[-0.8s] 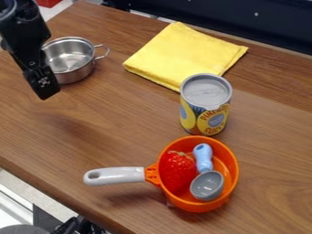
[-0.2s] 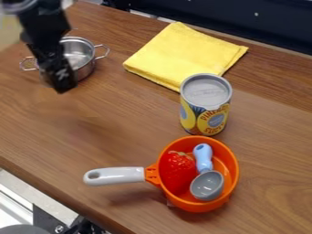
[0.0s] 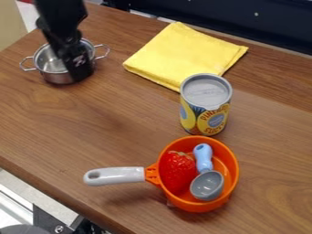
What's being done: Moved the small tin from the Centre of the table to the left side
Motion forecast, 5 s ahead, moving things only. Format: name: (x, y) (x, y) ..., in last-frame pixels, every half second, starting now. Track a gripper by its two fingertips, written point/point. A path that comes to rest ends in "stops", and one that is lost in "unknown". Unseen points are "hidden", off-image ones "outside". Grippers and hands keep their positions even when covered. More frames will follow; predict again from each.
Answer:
pineapple slices tin: (205, 105) (205, 105) (205, 105) (205, 105) (205, 105) (189, 107) (164, 108) (139, 110) (110, 115) (83, 112) (57, 104)
black robot gripper: (82, 77)/(68, 52) (161, 66)/(139, 45) (234, 81)/(207, 58) (261, 99)/(237, 75) (258, 110)/(237, 84) (233, 118)/(220, 89) (198, 114)/(193, 85) (165, 112)/(166, 82) (134, 120)/(138, 90) (103, 121)/(112, 91) (73, 117)/(88, 89)

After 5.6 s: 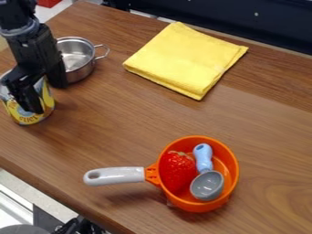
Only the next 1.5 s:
black robot gripper: (36, 111)/(60, 86) (69, 103)/(80, 77) (101, 94)/(100, 67) (127, 87)/(117, 60)

